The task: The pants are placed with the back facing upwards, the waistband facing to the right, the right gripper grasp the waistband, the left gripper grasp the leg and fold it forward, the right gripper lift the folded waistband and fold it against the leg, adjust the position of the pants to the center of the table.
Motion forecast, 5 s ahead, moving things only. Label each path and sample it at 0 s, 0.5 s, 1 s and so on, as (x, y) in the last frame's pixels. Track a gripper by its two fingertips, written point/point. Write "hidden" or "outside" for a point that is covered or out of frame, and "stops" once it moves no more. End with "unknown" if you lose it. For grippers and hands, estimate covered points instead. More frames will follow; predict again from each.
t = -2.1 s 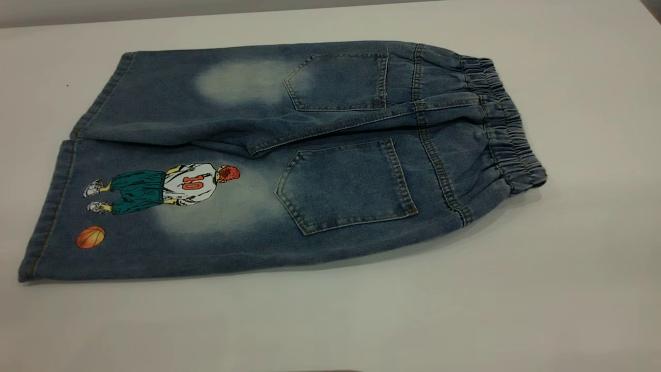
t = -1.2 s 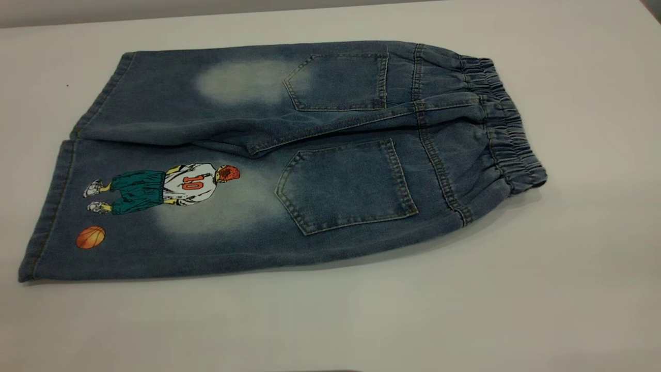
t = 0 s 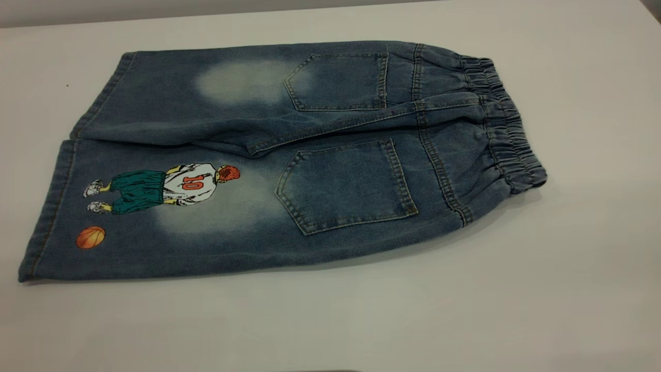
robot's left gripper: outside outside outside outside outside outside outside outside outside outside/(36, 256) outside/(51, 275)
robot's right gripper: outside outside outside (555, 101)/(598, 137) (523, 161)/(560, 195) (511, 170)/(547, 203) (506, 154)/(540, 186) (501, 173)/(522, 195) (511, 173)/(513, 175) (507, 171)/(508, 173) (506, 172)/(508, 174)

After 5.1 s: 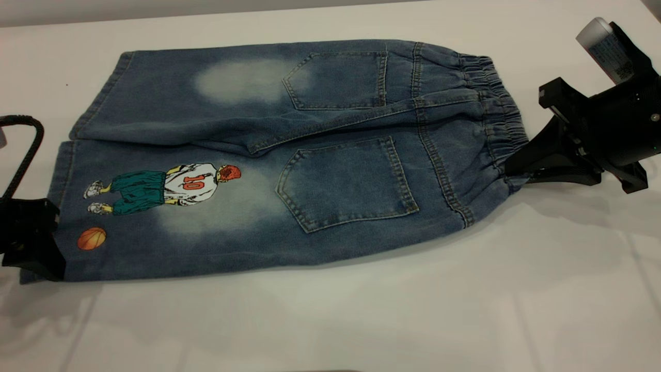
blue denim pants: (286, 158) (286, 158) (280, 162) (291, 162) (282, 138) (284, 115) (298, 103) (311, 99) (331, 100) stops
robot's left gripper: outside/(51, 274) (12, 287)/(50, 280) (25, 280)/(28, 280) outside outside (45, 44)/(48, 43) (103, 18)/(106, 18) (139, 31)/(142, 31) outside (148, 35)/(179, 43) (181, 46)/(211, 54)
robot's right gripper: (506, 172)/(508, 174) (506, 172)/(508, 174) (501, 175)/(503, 177) (511, 117)/(513, 119) (547, 86)/(550, 87) (539, 78)/(542, 80) (519, 89)/(521, 91) (526, 80)/(531, 84) (523, 54)/(562, 79) (535, 39)/(569, 66) (535, 92)/(569, 106)

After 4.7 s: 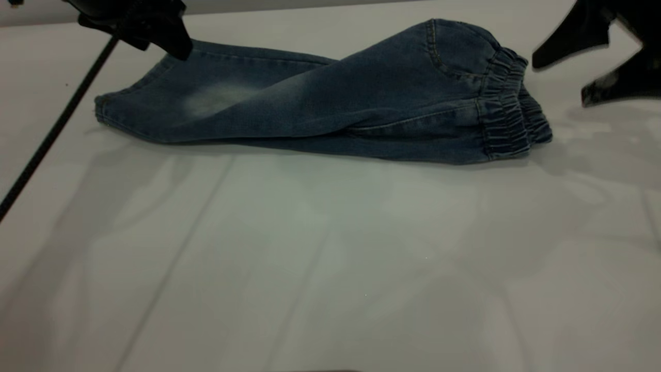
blue denim pants: (335, 99) (335, 99) (335, 99) (321, 98) (321, 98) (305, 98) (303, 95) (323, 90) (343, 85) (345, 88) (335, 96)
robot's left gripper: (158, 45)/(188, 53) (192, 47)/(221, 54) (216, 63)/(246, 68) (243, 100)/(272, 106) (266, 99)/(296, 106) (266, 103)/(296, 110) (267, 104)/(297, 111) (268, 61)/(297, 71) (276, 113)/(303, 123) (311, 108)/(338, 118) (217, 39)/(245, 42)
robot's right gripper: (532, 75)/(566, 102) (534, 102)/(568, 116) (522, 114)/(554, 131) (490, 78)/(511, 104) (493, 97)/(518, 118) (434, 96)/(463, 110) (444, 122)/(449, 124) (483, 28)/(487, 29) outside outside outside

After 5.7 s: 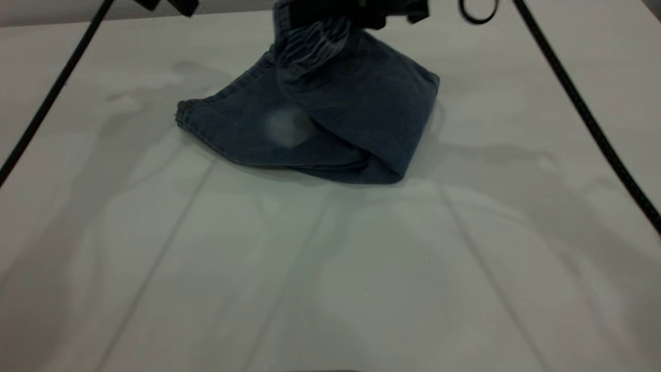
blue denim pants: (320, 107) (314, 111) (304, 116) (304, 117) (300, 121) (293, 113) stops
robot's left gripper: (165, 5)/(193, 10) outside (176, 13)/(203, 19) (274, 63)/(277, 88) (282, 141)/(278, 165) (297, 136)/(322, 152) (274, 34)/(299, 53) outside outside outside outside
robot's right gripper: (294, 23)/(299, 26) (259, 19)/(295, 43) outside/(328, 26) outside outside outside outside outside outside outside outside

